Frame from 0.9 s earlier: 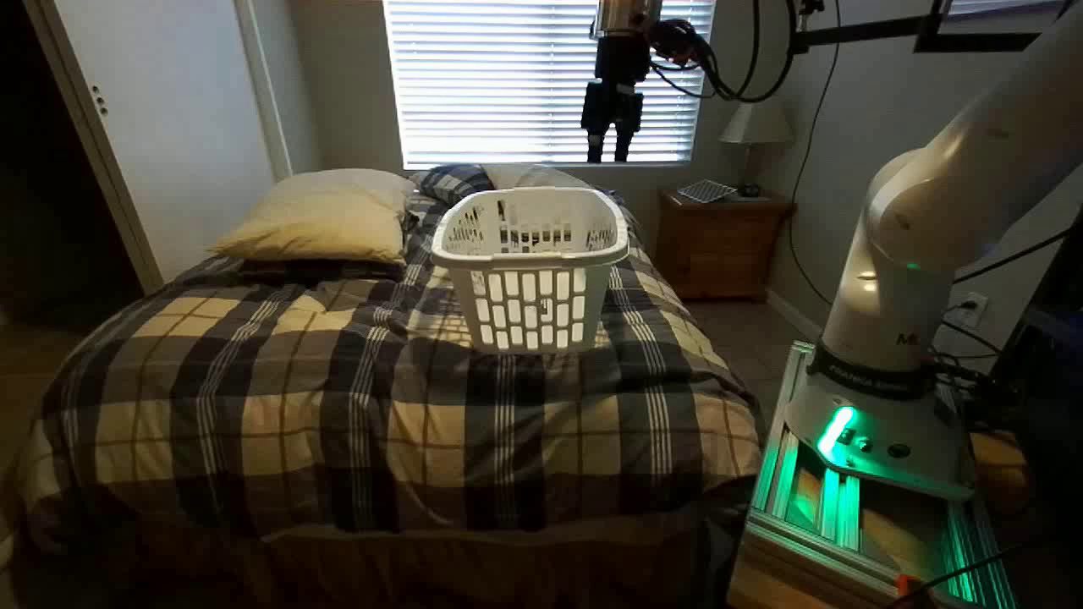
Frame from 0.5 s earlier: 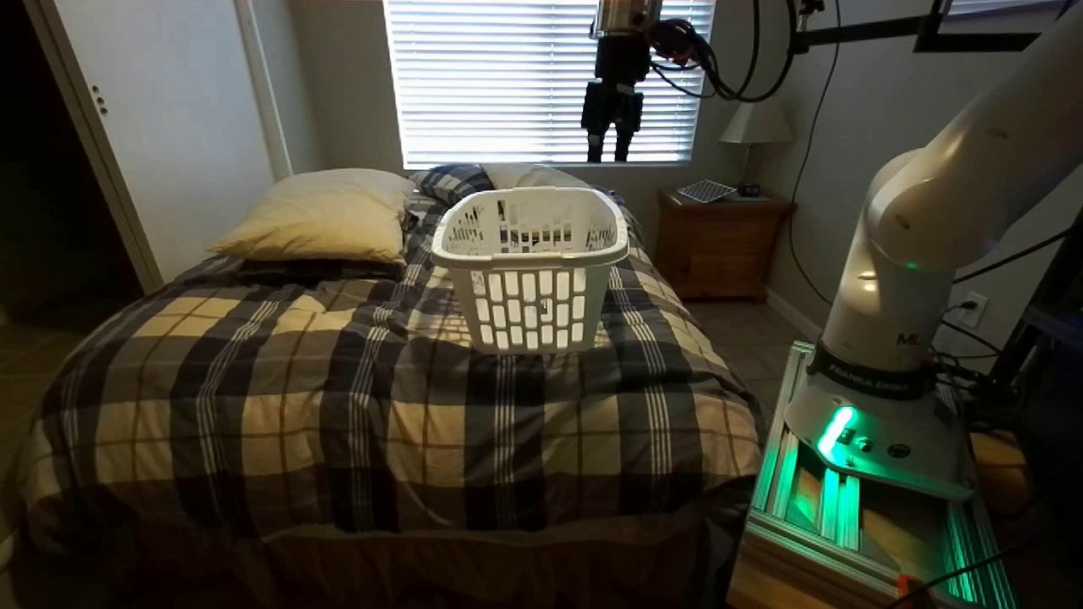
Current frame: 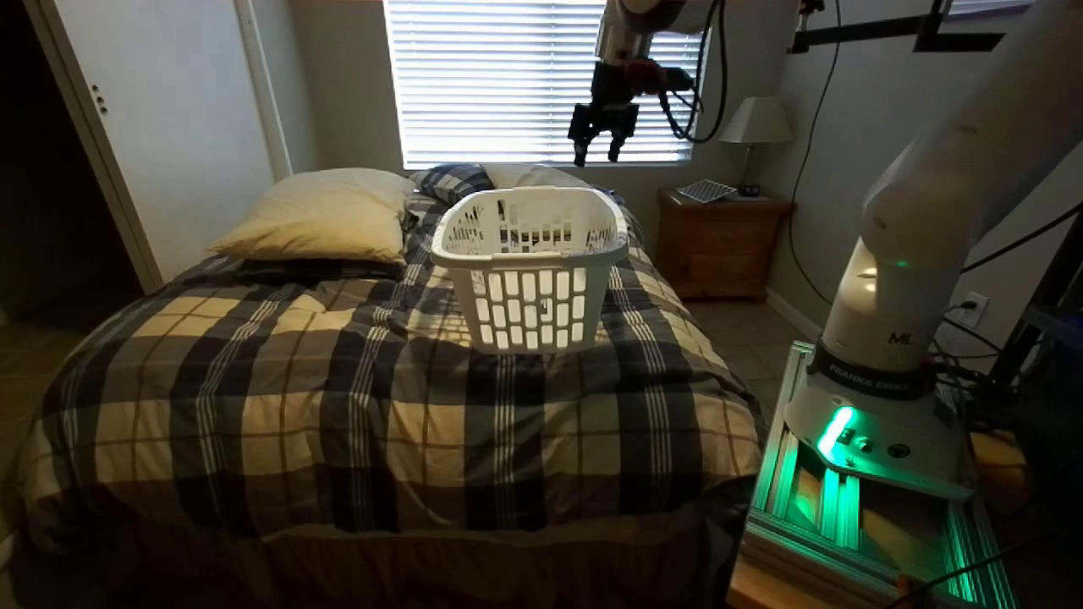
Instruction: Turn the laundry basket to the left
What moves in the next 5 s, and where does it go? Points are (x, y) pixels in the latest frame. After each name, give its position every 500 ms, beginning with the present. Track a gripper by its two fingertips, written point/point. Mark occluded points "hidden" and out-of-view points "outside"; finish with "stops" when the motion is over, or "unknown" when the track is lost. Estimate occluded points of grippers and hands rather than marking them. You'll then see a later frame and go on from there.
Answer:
white laundry basket: (530, 267) (530, 267) (530, 267) (530, 267) (529, 267) (525, 267) (515, 267) (507, 267) (500, 264) (493, 262) (503, 258)
gripper: (611, 160)/(581, 165) (622, 185)/(588, 192) (641, 195)/(606, 206) (644, 211)/(609, 220) (630, 221)/(604, 226) (623, 222)/(612, 224) (615, 220)/(604, 220) (612, 222)/(601, 222) (607, 222)/(596, 222) (587, 221)/(576, 219) (585, 223)/(575, 219)

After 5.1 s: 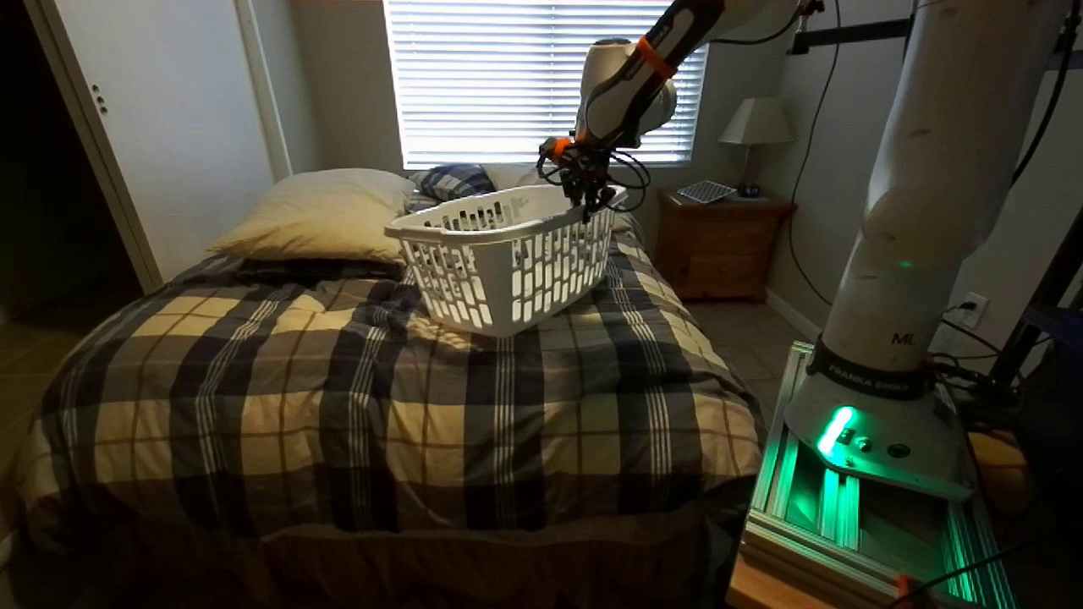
white laundry basket: (504, 257) (507, 251) (509, 244) (515, 239) (518, 249) (531, 251) stops
gripper: (585, 221)/(576, 216) (582, 205)/(575, 199) (561, 212)/(555, 204) (551, 214)/(546, 206) (556, 228)/(550, 220) (554, 223)/(551, 214) (556, 194)/(551, 173) (547, 207)/(533, 178) (552, 191)/(525, 165) (587, 163)/(548, 147) (619, 134)/(576, 128)

